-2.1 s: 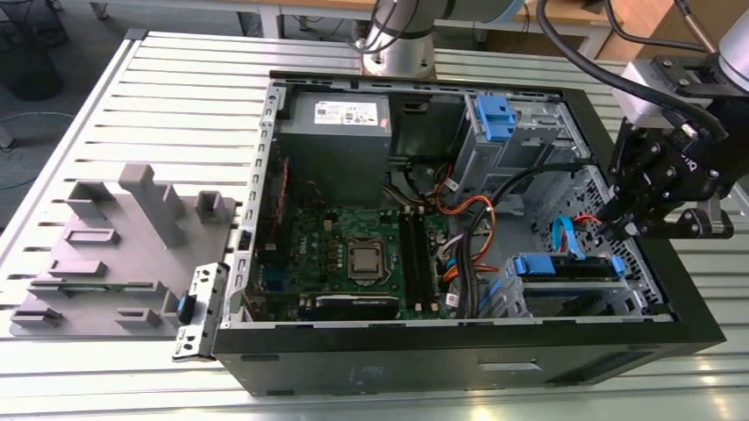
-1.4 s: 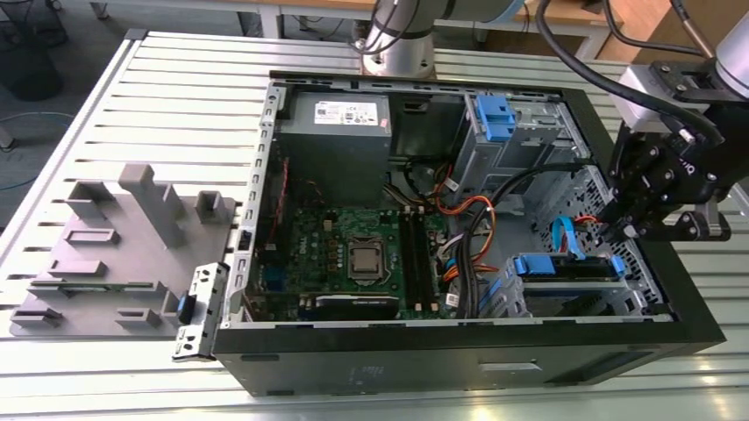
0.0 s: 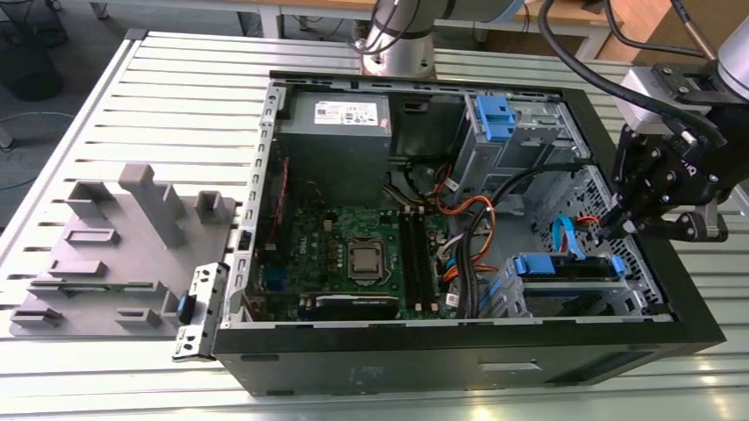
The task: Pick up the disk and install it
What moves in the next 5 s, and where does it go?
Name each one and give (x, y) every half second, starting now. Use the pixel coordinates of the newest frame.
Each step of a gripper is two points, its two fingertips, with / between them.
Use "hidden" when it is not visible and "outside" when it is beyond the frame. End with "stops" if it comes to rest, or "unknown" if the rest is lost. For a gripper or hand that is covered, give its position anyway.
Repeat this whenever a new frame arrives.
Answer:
black power connector with orange wires: (594, 235) (594, 235) (592, 235) (589, 235) (590, 239) (591, 243) (591, 247) (592, 250) stops
black robot gripper: (594, 229)/(599, 239) (594, 229)/(599, 239) (592, 230)/(597, 239) (588, 230)/(592, 240) (588, 234)/(593, 244) (590, 238)/(595, 248) (591, 242)/(596, 251) (592, 245)/(597, 254) stops

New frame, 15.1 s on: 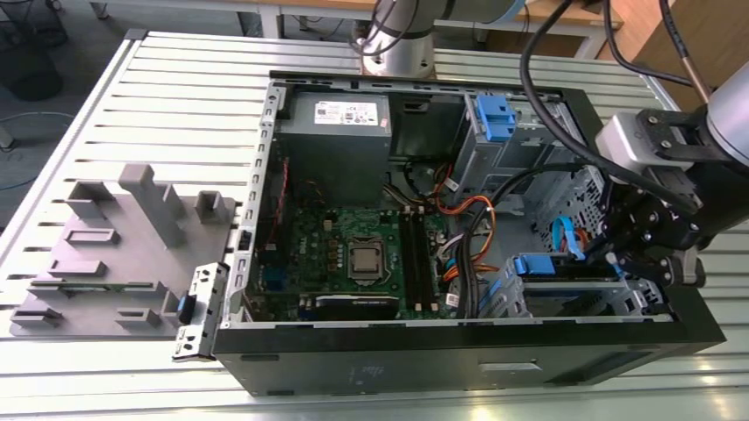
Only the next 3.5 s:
black robot gripper: (582, 253)/(586, 262) (582, 253)/(586, 262) (582, 253)/(586, 262) (582, 253)/(586, 262) (582, 254)/(586, 263) (586, 249)/(591, 259) (590, 244)/(596, 255) (594, 239)/(602, 251)

